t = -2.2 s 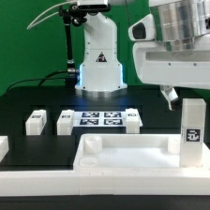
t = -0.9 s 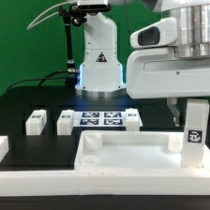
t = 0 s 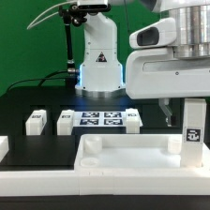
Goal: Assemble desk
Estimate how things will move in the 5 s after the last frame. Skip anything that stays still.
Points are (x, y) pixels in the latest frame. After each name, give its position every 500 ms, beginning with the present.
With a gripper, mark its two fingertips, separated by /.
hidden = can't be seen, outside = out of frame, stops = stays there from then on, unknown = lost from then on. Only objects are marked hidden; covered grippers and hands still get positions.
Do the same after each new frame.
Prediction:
gripper: (177, 125)/outside (175, 104)/outside (175, 104)/outside (178, 73)/outside (174, 78)/outside (149, 91)/(184, 87) (140, 103)/(172, 98) (120, 107)/(151, 105) (120, 110)/(149, 108) (118, 116)/(147, 114) (120, 122)/(148, 121)

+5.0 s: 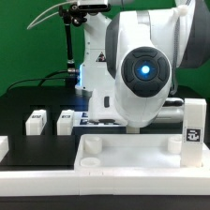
white desk leg with tag: (133, 121) (133, 121) (133, 121) (132, 114) (128, 101) (125, 88) (121, 84) (112, 92) (97, 98) (91, 103) (88, 108)
gripper: (120, 122)/(148, 121) (124, 122)/(142, 122) (127, 122)/(139, 122) (126, 108)/(138, 108) (124, 84)/(139, 84) (122, 82)/(137, 80) (111, 72)/(128, 70) (104, 74)/(122, 73) (88, 71)/(106, 71) (84, 72)/(103, 73) (77, 78)/(96, 79)

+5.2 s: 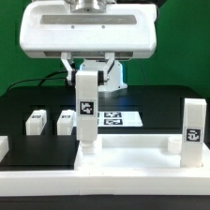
white desk leg with tag: (87, 111) (90, 118) (92, 125) (92, 126) (93, 128) (93, 128) (93, 128) (93, 128) (91, 128) (88, 129) (86, 129)
gripper: (78, 84)/(97, 84) (82, 95)/(101, 95) (82, 100)/(101, 101) (81, 102)/(100, 103) (70, 102)/(110, 104) (69, 102)/(111, 104) (74, 93)/(119, 91) (72, 104)/(114, 100) (82, 105)/(106, 103) (84, 104)/(101, 104) (89, 104)/(95, 106)

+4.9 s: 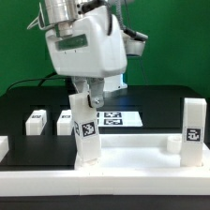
white desk leg with tag: (86, 129) (86, 129) (86, 129) (86, 129) (90, 129) (87, 129) (87, 129) (87, 129) (87, 129) (89, 129) (91, 129)
gripper: (87, 104)/(94, 106) (86, 104)/(95, 107) (72, 109)/(105, 108) (69, 111)/(112, 108) (80, 111)/(99, 110) (78, 111)/(91, 112) (79, 111)/(83, 113) (78, 111)/(106, 113) (71, 113)/(110, 111) (76, 113)/(112, 109) (82, 112)/(101, 111)

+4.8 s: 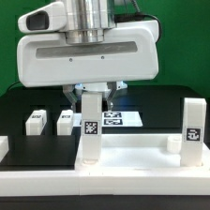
white desk leg with tag: (92, 129) (91, 129) (90, 130) (91, 130) (91, 130) (89, 130) (88, 131) (88, 131) stops
gripper: (82, 112)/(101, 111) (85, 111)/(100, 113) (96, 110)/(101, 116) (89, 109)/(116, 114) (74, 112)/(113, 111) (66, 115)/(100, 111) (75, 114)/(93, 113) (82, 112)/(88, 115) (84, 113)/(85, 116) (77, 113)/(106, 116) (71, 115)/(111, 114)

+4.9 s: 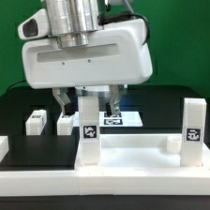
gripper: (72, 114)/(109, 114) (80, 115)/(105, 114) (82, 114)/(97, 116) (95, 112)/(96, 116) (92, 112)/(103, 120) (81, 116)/(112, 117) (69, 117)/(109, 116) (79, 116)/(95, 117) (87, 112)/(89, 116) (89, 112)/(91, 118) (83, 114)/(110, 117)

